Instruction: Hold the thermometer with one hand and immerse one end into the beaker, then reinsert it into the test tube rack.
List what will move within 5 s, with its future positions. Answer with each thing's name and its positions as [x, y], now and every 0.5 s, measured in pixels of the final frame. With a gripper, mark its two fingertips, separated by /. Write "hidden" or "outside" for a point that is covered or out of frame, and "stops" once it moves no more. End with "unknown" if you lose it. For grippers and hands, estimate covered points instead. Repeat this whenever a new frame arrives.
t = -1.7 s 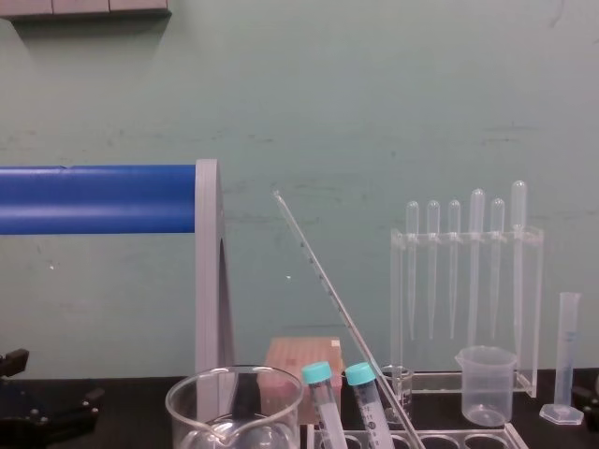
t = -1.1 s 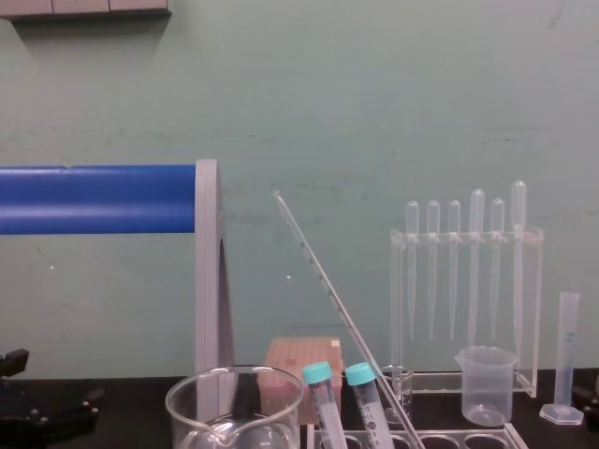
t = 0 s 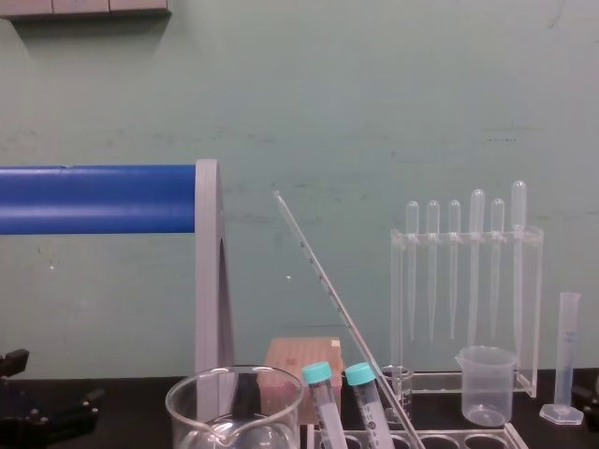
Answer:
glass thermometer: [365, 351] [365, 351] [365, 351] [365, 351] [365, 351] [366, 350] [366, 349] [375, 334] [400, 261] [391, 200] [318, 235]
right gripper: [577, 397]/[597, 374] [492, 338]/[532, 313] [391, 307]/[443, 278] [308, 316]/[361, 282] [302, 316]/[347, 287] [316, 308]/[343, 292] [326, 303]/[340, 296] [336, 279]/[348, 273] [370, 186]/[383, 182] [372, 117]/[385, 113] [297, 156]/[310, 152]

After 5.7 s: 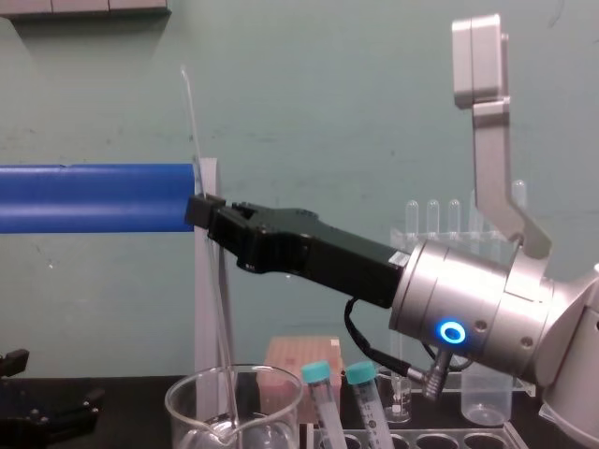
glass thermometer: [215, 284] [214, 311] [218, 315] [220, 318] [220, 320] stops
right gripper: [191, 210]/[205, 207] [188, 239]/[202, 234] [190, 241]/[205, 236] [192, 243]/[206, 238] [191, 245]/[205, 240] stops

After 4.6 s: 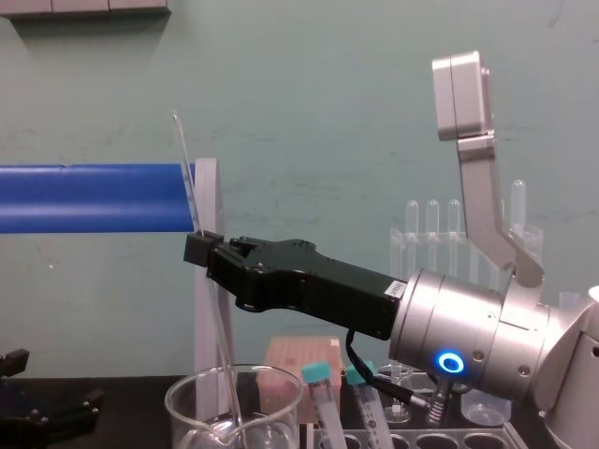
glass thermometer: [218, 322] [219, 325] [222, 326] [222, 289] [289, 193] [451, 98] [463, 226] [440, 248] [415, 292] [403, 325] [397, 333]
right gripper: [190, 247]/[204, 242] [191, 250]/[205, 245] [194, 251]/[208, 246] [196, 216]/[209, 212] [271, 116]/[284, 113] [440, 0]/[453, 0] [443, 149]/[457, 146] [416, 171]/[431, 168] [391, 221]/[405, 217] [376, 260]/[390, 255] [370, 277]/[383, 271]

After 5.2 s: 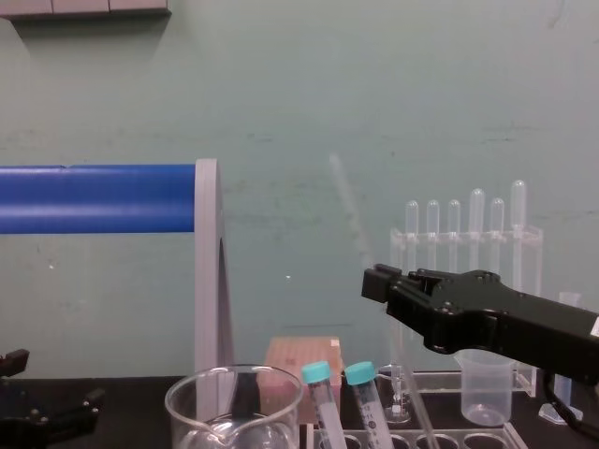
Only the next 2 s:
glass thermometer: [395, 337] [381, 355] stops
right gripper: [367, 284]/[380, 278] [350, 287]/[383, 269] [426, 329]/[442, 314] [503, 371]/[502, 359] [548, 396]/[537, 385]

